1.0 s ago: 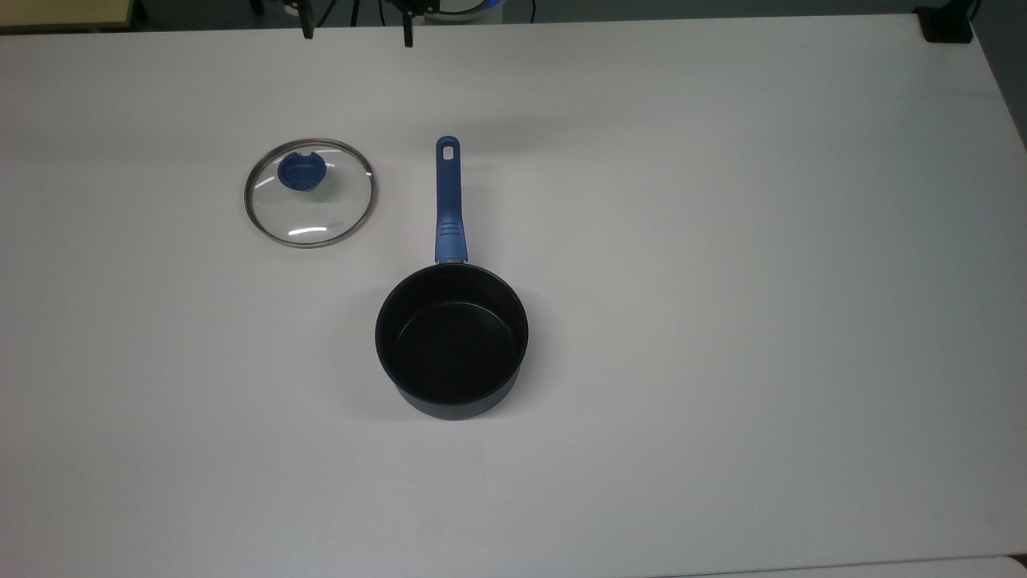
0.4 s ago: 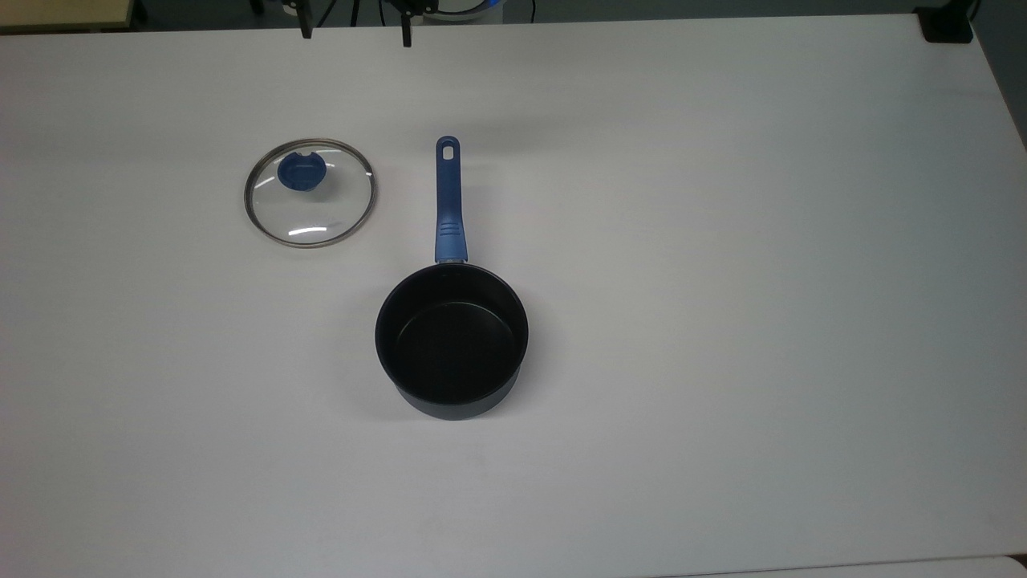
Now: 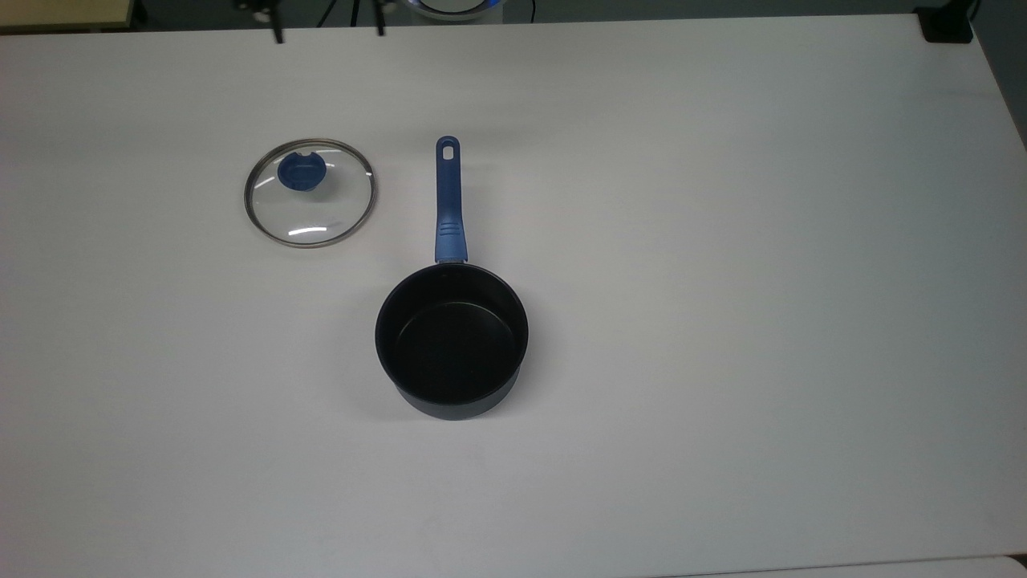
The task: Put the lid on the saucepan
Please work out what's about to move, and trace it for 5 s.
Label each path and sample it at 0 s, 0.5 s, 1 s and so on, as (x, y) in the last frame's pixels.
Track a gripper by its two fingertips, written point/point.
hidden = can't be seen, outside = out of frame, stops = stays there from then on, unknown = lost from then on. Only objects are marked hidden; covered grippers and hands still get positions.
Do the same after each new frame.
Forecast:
glass lid with blue knob: (310, 191) (310, 191) (310, 191) (310, 191) (308, 186) (294, 185) (426, 279) (441, 313) (452, 330) stops
gripper: (287, 43)/(378, 36) (221, 113)/(301, 104) (258, 177)/(327, 184) (275, 188)/(338, 197) (280, 187)/(323, 195) (251, 168)/(301, 180) (389, 256)/(439, 273) (420, 303)/(466, 325) (421, 300)/(487, 329) (365, 236)/(441, 274) (313, 2)/(397, 32)

